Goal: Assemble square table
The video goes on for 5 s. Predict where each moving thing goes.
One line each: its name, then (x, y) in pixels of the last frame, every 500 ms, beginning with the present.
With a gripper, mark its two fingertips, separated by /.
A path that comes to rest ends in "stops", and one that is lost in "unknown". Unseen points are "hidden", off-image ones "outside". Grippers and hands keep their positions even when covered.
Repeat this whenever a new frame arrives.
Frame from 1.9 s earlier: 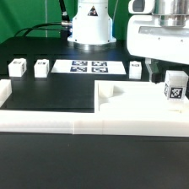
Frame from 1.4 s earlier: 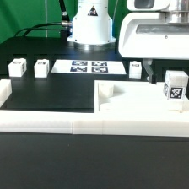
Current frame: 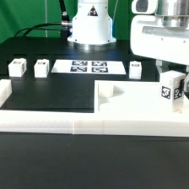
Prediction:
gripper: (171, 86)/(184, 89) (176, 86)/(182, 91) (167, 83)/outside (161, 82)/outside (159, 85)/outside (164, 93)/(187, 93) (169, 93)/(184, 95) (171, 93)/(178, 99) (169, 91)/(181, 102) (152, 93)/(185, 99) (148, 88)/(186, 88)

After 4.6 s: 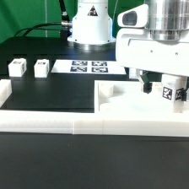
white table leg with tags: (173, 92) (173, 92) (172, 92) (166, 92) (162, 92) (164, 92) (164, 92) (166, 92) (170, 92) (174, 92) (174, 92)
white square tabletop: (140, 100) (140, 100) (138, 100) (132, 99) (129, 99) (132, 100) (132, 100) (133, 100) (137, 100) (140, 100) (140, 100)
gripper: (151, 93)/(184, 99) (149, 84)/(187, 84) (146, 84)/(178, 80) (147, 84)/(174, 82) (153, 83)/(170, 83) (156, 84)/(174, 85) (156, 84)/(174, 85) (160, 83)/(176, 86) (177, 83)/(186, 88) (182, 84)/(183, 89) (182, 83)/(184, 90)

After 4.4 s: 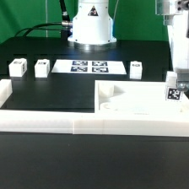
white table leg with tags: (174, 92) (174, 92) (174, 92) (174, 92) (174, 92) (166, 91) (158, 91) stops
white square tabletop: (140, 100) (140, 100) (140, 100) (140, 100) (140, 100) (134, 99) (129, 98) stops
gripper: (182, 84)/(184, 89) (182, 84)/(182, 89) (173, 81)/outside (161, 85)/outside (158, 87)/(187, 91) (154, 87)/(170, 91) (149, 87)/(163, 91) (143, 85)/(170, 93) (142, 85)/(171, 94) (142, 85)/(171, 94) (147, 67)/(180, 72)

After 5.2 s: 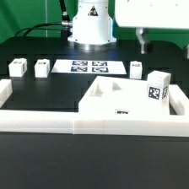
gripper: (152, 51)/(187, 54) (150, 50)/(187, 52) (150, 48)/(187, 48) (144, 53)/(179, 53) (140, 64)/(169, 67) (130, 56)/(158, 60) (123, 55)/(151, 59) (125, 59)/(151, 64) (126, 59)/(152, 64) (130, 60)/(156, 62) (129, 60)/(155, 62)

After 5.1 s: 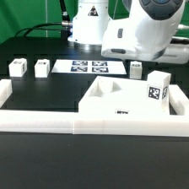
white table leg with tags: (136, 70) (136, 70) (136, 70) (135, 67) (133, 63) (125, 50) (113, 32) (108, 26) (103, 33) (94, 42) (89, 50)
gripper: (129, 61)/(155, 62) (129, 67)/(153, 69) (126, 69)/(150, 71) (132, 69)/(143, 71) (131, 69)/(142, 70) (114, 35)/(127, 36) (107, 31)/(121, 31) (99, 21)/(115, 20) (94, 27)/(111, 27) (86, 29)/(103, 29) (79, 40)/(96, 41)

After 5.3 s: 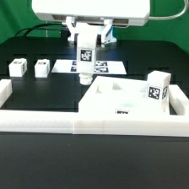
white table leg with tags: (87, 55) (96, 56) (100, 75) (98, 78) (97, 81) (95, 84) stops
gripper: (77, 44)/(94, 45) (88, 47)/(105, 48) (92, 64)/(108, 65) (88, 65)/(104, 66) (89, 71)/(105, 73) (90, 72)/(107, 73) (81, 71)/(116, 74) (80, 71)/(116, 74) (87, 60)/(124, 59) (87, 61)/(124, 58) (77, 64)/(114, 64)

